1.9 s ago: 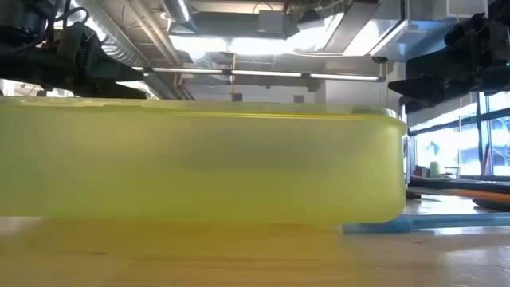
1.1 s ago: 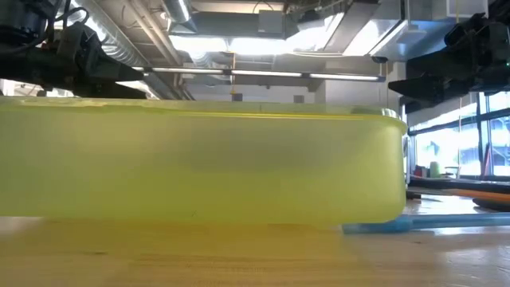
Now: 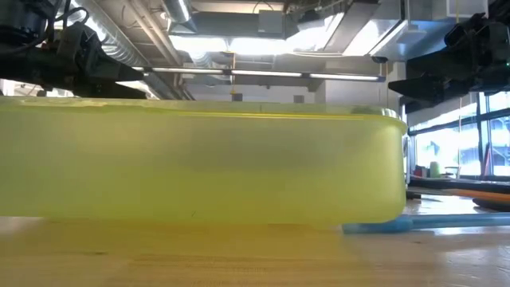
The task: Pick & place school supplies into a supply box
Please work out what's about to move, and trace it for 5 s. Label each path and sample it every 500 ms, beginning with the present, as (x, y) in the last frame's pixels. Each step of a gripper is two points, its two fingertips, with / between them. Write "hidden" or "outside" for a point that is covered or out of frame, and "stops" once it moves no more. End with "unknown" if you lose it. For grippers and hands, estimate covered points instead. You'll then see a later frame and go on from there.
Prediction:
robot's left gripper: (146, 93)/(144, 77) (146, 93)/(144, 77) (146, 93)/(144, 77) (146, 93)/(144, 76) (146, 93)/(144, 76) (147, 84)/(144, 57) (136, 98)/(148, 81) (88, 147)/(111, 149) (69, 167)/(92, 173) (65, 180)/(83, 183) (73, 182)/(81, 183)
robot's right gripper: (407, 50)/(389, 73) (407, 50)/(389, 71) (412, 23)/(391, 48) (411, 19)/(391, 45) (404, 57)/(390, 76) stops

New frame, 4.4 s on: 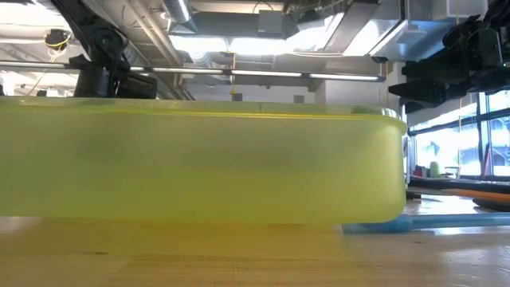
black and clear pen: hidden hidden hidden hidden (177, 102) (191, 18) (194, 68) (195, 108) (193, 150) (191, 181) (191, 196)
robot's left gripper: (64, 179)/(84, 182) (71, 182)/(80, 183) (80, 183)/(81, 183) (97, 171)/(98, 171) (176, 101)/(176, 100) (221, 4)/(221, 2) (176, 71)/(175, 69) (156, 138)/(155, 137) (158, 151)/(157, 150) (139, 192)/(136, 192) (147, 192)/(142, 191)

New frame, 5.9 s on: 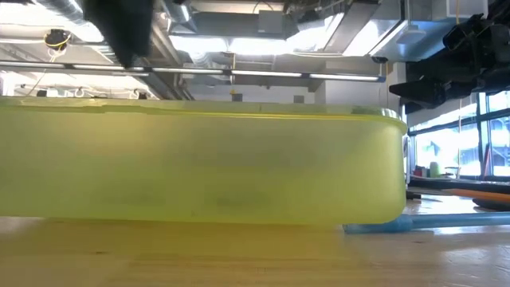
robot's left gripper: (130, 71)/(143, 59) (63, 103)/(80, 103) (24, 177)/(45, 181) (43, 200)/(60, 202) (45, 200)/(49, 202) (58, 193)/(59, 194) (87, 134)/(88, 134) (193, 63)/(193, 61) (251, 119)/(251, 118) (250, 163)/(250, 163) (243, 186)/(243, 186)

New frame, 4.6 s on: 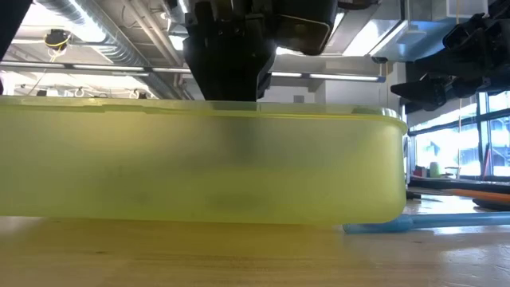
robot's left gripper: (248, 165)/(248, 165) (249, 185)/(249, 185) (256, 184)/(257, 184) (256, 184)/(256, 184) (278, 90)/(284, 74) outside outside (189, 18)/outside stops
robot's right gripper: (416, 50)/(392, 76) (416, 50)/(392, 76) (416, 50)/(392, 76) (416, 50)/(392, 76) (438, 27)/(400, 65) (448, 2)/(410, 54) (501, 9)/(456, 77) outside outside outside outside

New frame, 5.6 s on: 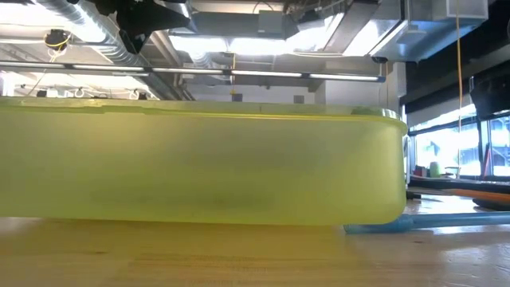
translucent yellow supply box: (195, 161) (195, 161) (195, 161) (195, 161) (195, 161) (207, 179) (219, 197) (218, 174) (217, 169) stops
black and clear pen: (191, 198) (191, 198) (191, 198) (191, 198) (191, 198) (188, 205) (184, 212) hidden hidden hidden hidden
orange paintbrush: (477, 195) (420, 134) (363, 73) (307, 13) (171, 54) (208, 118) (244, 181) (254, 205) (258, 209) stops
blue pen: (438, 222) (438, 222) (438, 222) (438, 222) (438, 222) (454, 223) (470, 223) stops
robot's left gripper: (189, 19)/(187, 0) (186, 17)/outside outside outside outside outside outside outside outside stops
robot's right gripper: outside outside outside outside (129, 13)/(133, 20) (208, 132)/(212, 135) (218, 174)/(222, 176) (214, 173)/(218, 176) (219, 167)/(223, 171) (201, 93)/(205, 102) outside

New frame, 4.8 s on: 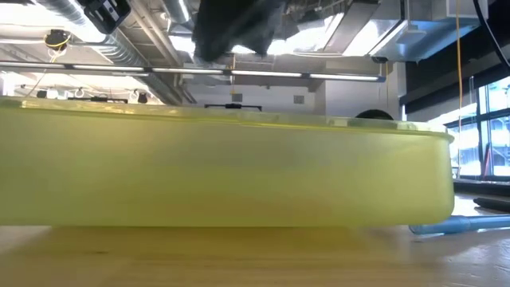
black marker: (497, 205) (497, 205) (497, 205) (497, 205) (497, 205) (497, 205) (497, 205) (497, 205) (496, 205) (486, 205) (481, 206)
robot's right gripper: (208, 21)/(209, 34) outside (468, 22)/(463, 31) outside outside (474, 136)/(504, 142) (485, 161)/outside (484, 189)/outside (482, 197)/outside (491, 200)/(507, 199) (498, 202)/(508, 201)

